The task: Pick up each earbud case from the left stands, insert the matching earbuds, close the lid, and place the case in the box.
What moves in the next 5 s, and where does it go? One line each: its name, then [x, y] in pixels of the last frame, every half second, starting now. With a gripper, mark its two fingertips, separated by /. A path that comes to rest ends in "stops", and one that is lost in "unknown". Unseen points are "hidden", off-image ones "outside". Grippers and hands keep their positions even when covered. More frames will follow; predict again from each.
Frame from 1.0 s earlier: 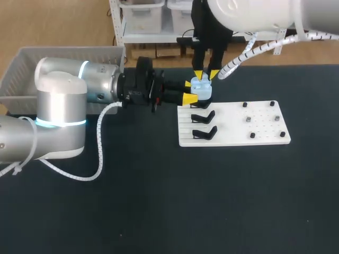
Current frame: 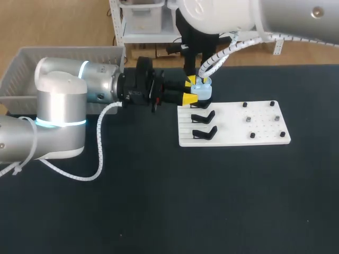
light blue earbud case: [201, 88] [201, 88] [201, 88] [201, 88] [201, 88] [201, 88] [201, 88] [201, 89] [191, 87] [138, 70] [96, 57]
robot's left gripper: [198, 90]/[197, 96] [198, 90]/[197, 96] [198, 90]/[197, 97] [198, 90]/[198, 96] [198, 90]/[197, 96] [198, 90]/[197, 96] [198, 90]/[197, 96] [198, 90]/[197, 96] [198, 90]/[197, 96] [161, 64]/[162, 70] [74, 58]/[78, 63]
robot's right gripper: [196, 83]/[202, 82] [197, 84]/[203, 83] [196, 84]/[202, 83] [195, 85]/[202, 84] [189, 84]/[205, 80] [199, 57]/[234, 57] [207, 70]/[241, 72] [204, 83]/[238, 83] [206, 69]/[241, 70] [215, 63]/[253, 64] [215, 65]/[254, 66]

